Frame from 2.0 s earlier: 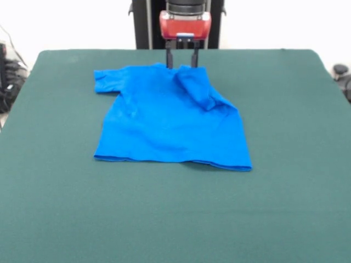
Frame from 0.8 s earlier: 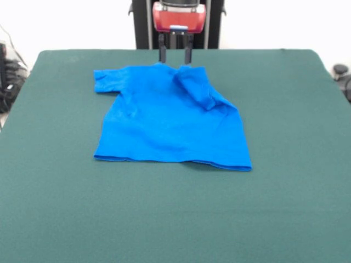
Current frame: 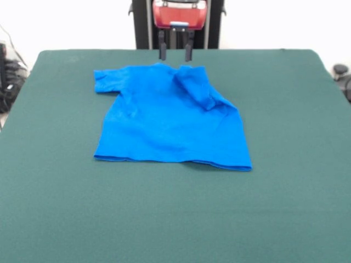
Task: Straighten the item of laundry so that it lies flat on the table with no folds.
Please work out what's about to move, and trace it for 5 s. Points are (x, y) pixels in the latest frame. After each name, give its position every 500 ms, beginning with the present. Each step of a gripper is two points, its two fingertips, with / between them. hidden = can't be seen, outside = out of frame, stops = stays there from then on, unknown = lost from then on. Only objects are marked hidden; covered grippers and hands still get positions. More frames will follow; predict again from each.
gripper: (189, 63)/(170, 62) (204, 64)/(185, 64) (223, 65)/(204, 65) (224, 67)/(205, 66) (223, 69)/(205, 69) (223, 70)/(205, 70) (223, 74)/(205, 74) (218, 74)/(200, 73) (215, 72)/(196, 72) stops

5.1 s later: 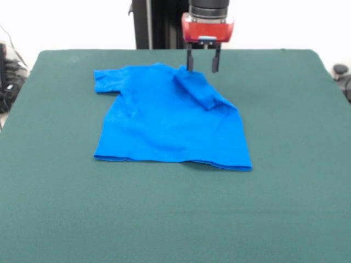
gripper: (215, 74)/(197, 73) (218, 79)/(200, 79) (219, 83)/(202, 83) (210, 84)/(210, 84) (210, 83)/(210, 83) (209, 77)/(209, 77) (207, 67)/(207, 67) (201, 70)/(201, 70) (187, 71)/(187, 71) (186, 71)/(186, 71) (193, 75)/(193, 75)

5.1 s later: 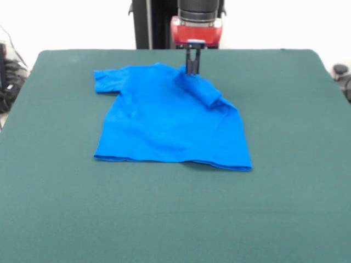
gripper: (197, 77)/(197, 77) (205, 80)/(205, 80) (214, 80)/(196, 79) (215, 80)/(197, 79) (217, 81)/(200, 81) (219, 85)/(203, 85) (217, 86)/(202, 86) (208, 86)/(208, 86) (208, 86)/(208, 86) (206, 85)/(206, 85) (202, 79)/(202, 79)

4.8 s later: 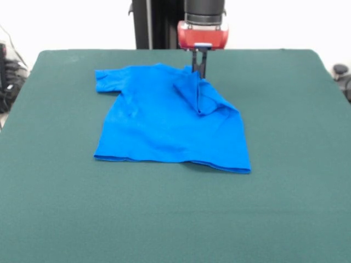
gripper: (202, 80)/(202, 80) (201, 78)/(201, 78) (201, 78)/(201, 78) (201, 78)/(201, 78) (202, 76)/(202, 76) (202, 75)/(202, 75) (202, 75)/(202, 75) (202, 75)/(202, 75) (202, 75)/(202, 75) (211, 75)/(193, 74) (212, 75)/(193, 74)

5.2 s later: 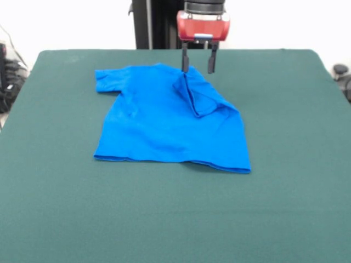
gripper: (212, 75)/(193, 74) (214, 75)/(195, 74) (215, 75)/(196, 74) (211, 75)/(192, 74) (207, 72)/(188, 71) (206, 68)/(186, 66) (193, 69)/(174, 68) (183, 70)/(164, 69) (184, 70)/(165, 69) (189, 70)/(170, 69) (195, 70)/(176, 69)

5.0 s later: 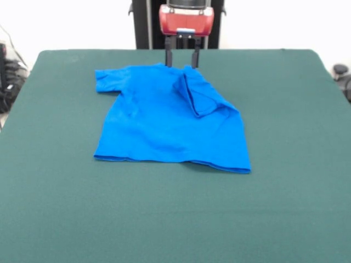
gripper: (195, 70)/(176, 69) (198, 72)/(179, 71) (201, 76)/(183, 75) (203, 78)/(186, 77) (205, 78)/(188, 78) (205, 78)/(188, 78) (204, 78)/(188, 78) (198, 73)/(181, 73) (196, 72)/(178, 71) (198, 85)/(180, 85) (195, 96)/(177, 96)

